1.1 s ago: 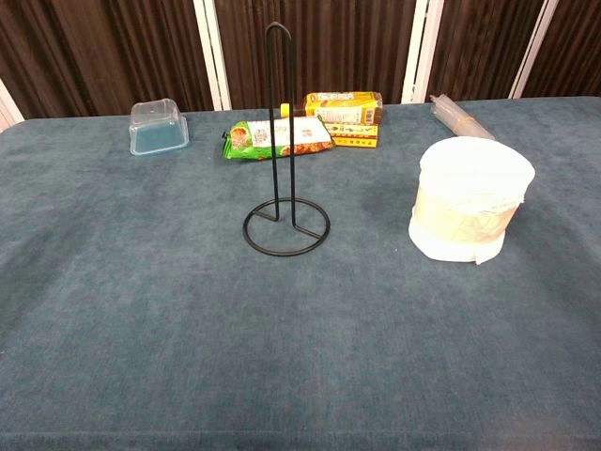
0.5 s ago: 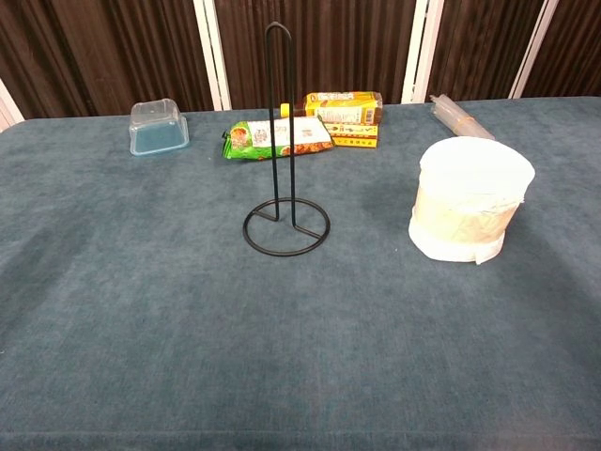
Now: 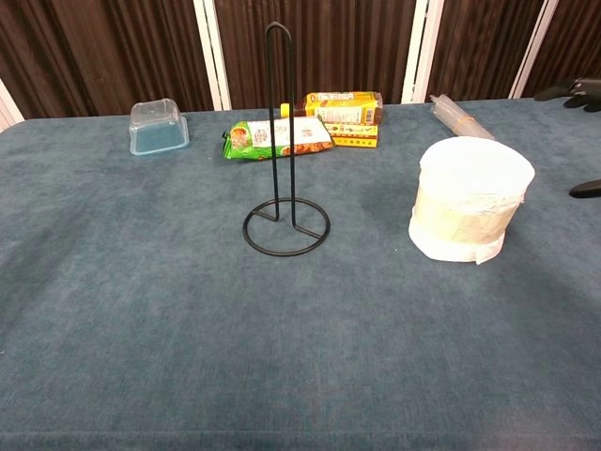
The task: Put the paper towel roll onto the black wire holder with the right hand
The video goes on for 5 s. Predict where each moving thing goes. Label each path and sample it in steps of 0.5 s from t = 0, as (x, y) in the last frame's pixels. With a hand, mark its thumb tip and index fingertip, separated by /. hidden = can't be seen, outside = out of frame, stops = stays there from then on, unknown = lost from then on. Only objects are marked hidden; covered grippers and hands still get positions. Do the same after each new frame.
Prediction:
white paper towel roll: (469, 197) (469, 197) (469, 197) (471, 186) (468, 134) (438, 13) hidden (289, 5) (272, 13) (273, 58) (281, 191)
right robot hand: (571, 193)/(535, 98) (521, 201)/(491, 119) (490, 202)/(465, 125) (475, 189)/(456, 120) (478, 158)/(464, 101) outside outside outside outside (250, 3)/(263, 0) outside

